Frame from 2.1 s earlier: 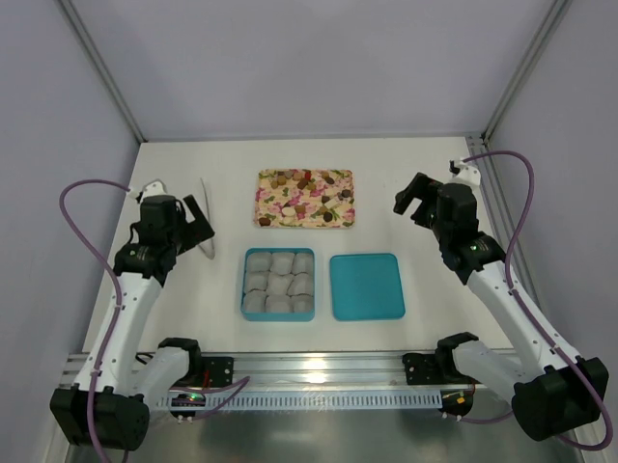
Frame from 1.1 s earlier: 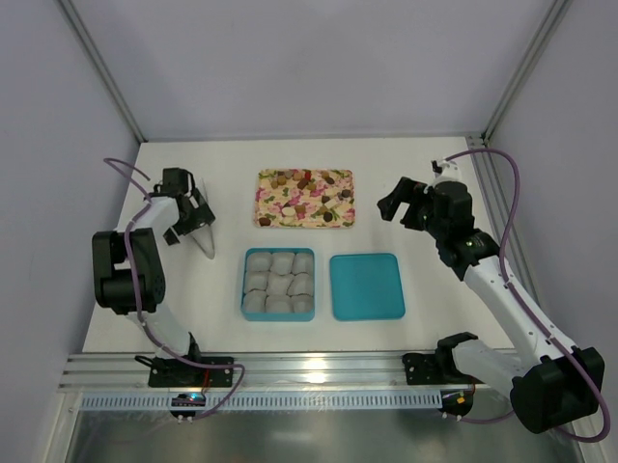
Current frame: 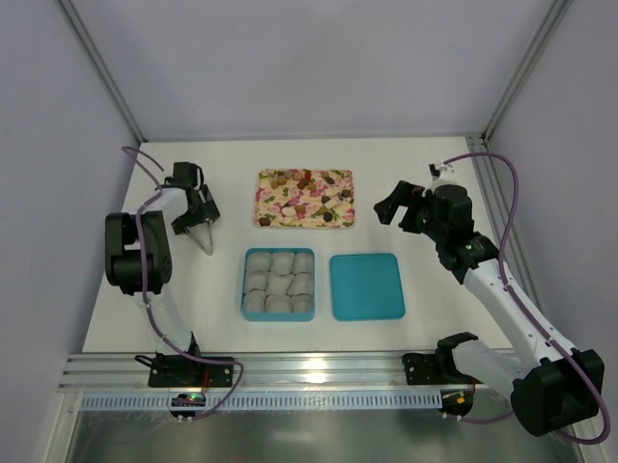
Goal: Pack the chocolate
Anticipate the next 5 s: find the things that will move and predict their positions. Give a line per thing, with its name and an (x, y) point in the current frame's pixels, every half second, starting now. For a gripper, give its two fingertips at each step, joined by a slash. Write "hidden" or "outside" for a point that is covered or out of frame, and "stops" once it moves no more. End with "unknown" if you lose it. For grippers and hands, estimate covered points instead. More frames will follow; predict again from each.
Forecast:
metal tongs: (201, 218) (201, 219) (198, 221) (193, 209) (203, 202) (231, 195) (263, 202) (276, 211) stops
robot's left gripper: (187, 232)/(213, 221) (189, 232)/(211, 222) (194, 235)/(206, 229) (187, 223)/(202, 216) (195, 219)/(210, 212) (218, 204)/(233, 201) (260, 210)/(276, 210) (270, 219)/(286, 220) stops

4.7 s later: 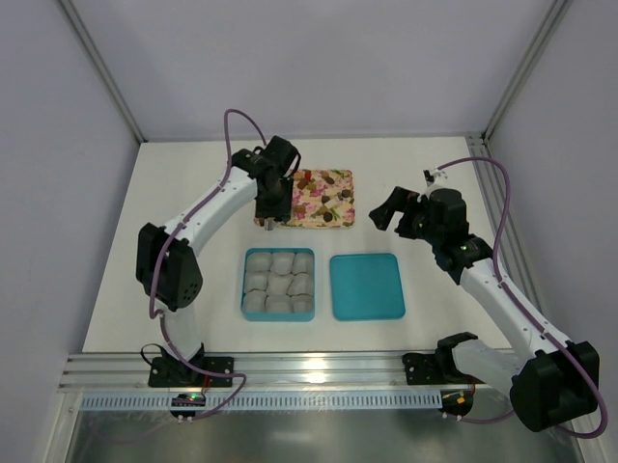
metal tongs: (277, 216) (277, 214) (273, 216) (269, 218) (251, 247) (242, 269) (245, 271) (247, 270) (256, 248) (271, 219) (277, 211)
round white chocolate: hidden hidden hidden (284, 205) (267, 231) (257, 254) (259, 259) (260, 264) stops
robot's left gripper: (273, 221)/(285, 222) (274, 221)/(285, 221) (275, 216)/(285, 217) (265, 217)/(276, 217) (240, 255)/(252, 255) (233, 279)/(244, 278) (236, 277)/(249, 276) (235, 277)/(251, 276) (245, 257)/(260, 256) (265, 227)/(282, 226) (271, 220)/(286, 218)

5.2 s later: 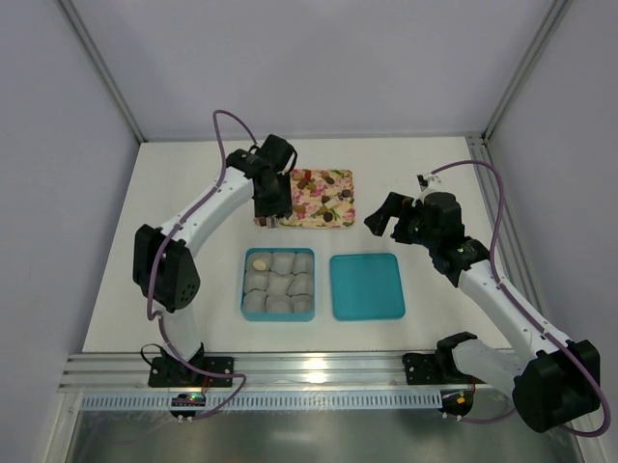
metal tongs: (277, 210) (278, 211) (279, 214) (276, 212) (271, 214) (256, 249) (256, 267) (260, 269) (267, 259) (283, 229) (294, 211)
round dark chocolate: hidden hidden hidden hidden (282, 205) (274, 236) (275, 257) (278, 264) stops
robot's left gripper: (272, 219)/(287, 217) (275, 219)/(287, 217) (277, 220)/(286, 219) (280, 210)/(287, 210) (269, 217)/(277, 217) (250, 255)/(258, 255) (251, 276)/(259, 277) (254, 277)/(265, 277) (254, 275)/(265, 276) (268, 234)/(281, 235) (287, 217)/(300, 218)

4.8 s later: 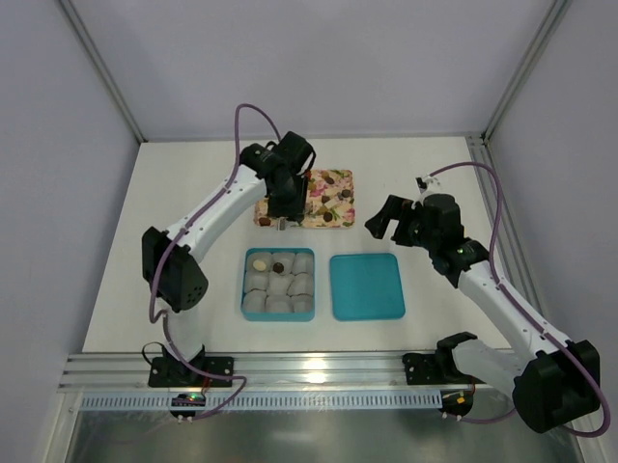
metal tongs: (294, 212) (294, 210) (295, 212) (294, 211) (293, 207) (285, 213) (276, 232) (278, 255) (282, 263) (284, 263) (286, 255)
caramel brown chocolate: hidden hidden hidden hidden hidden (295, 209) (293, 224) (297, 248) (303, 257) (304, 259) (306, 264)
robot's left gripper: (286, 221)/(299, 221) (289, 216)/(301, 217) (291, 218)/(301, 219) (292, 217)/(300, 217) (291, 215)/(299, 216) (283, 217)/(291, 218) (270, 238)/(278, 239) (273, 264)/(281, 266) (279, 268)/(287, 270) stops

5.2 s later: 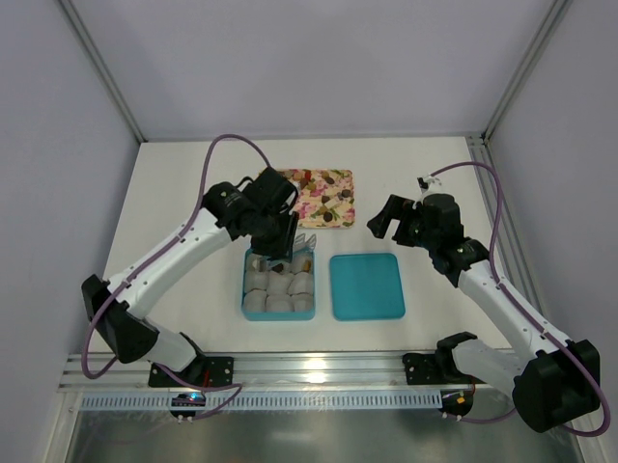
metal tongs: (287, 252) (302, 216) (311, 198) (314, 202) (313, 205) (311, 206) (312, 202) (314, 204) (312, 205) (305, 199) (297, 197)
robot's left gripper: (279, 258)/(291, 260) (297, 214)/(311, 216) (306, 204)/(319, 206) (309, 206)/(321, 207) (308, 214)/(319, 215) (307, 211)/(318, 212) (309, 207)/(320, 208) (310, 210)/(320, 211) (308, 210)/(316, 211) (300, 205)/(308, 206) (295, 210)/(303, 211)

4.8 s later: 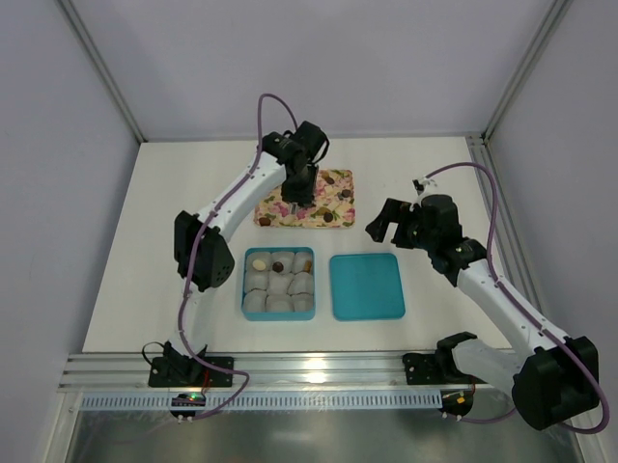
metal tongs: (302, 196) (288, 200) (282, 208) (281, 214) (284, 217) (288, 216) (288, 217) (288, 217) (289, 211) stops
robot's left gripper: (298, 207)/(306, 208) (286, 210)/(294, 211) (275, 220)/(285, 222) (274, 223)/(287, 226) (277, 227)/(289, 229) (282, 224)/(294, 226) (282, 225)/(293, 227) (282, 225)/(292, 227) (283, 223)/(291, 225) (287, 215)/(294, 217) (285, 217)/(296, 219)

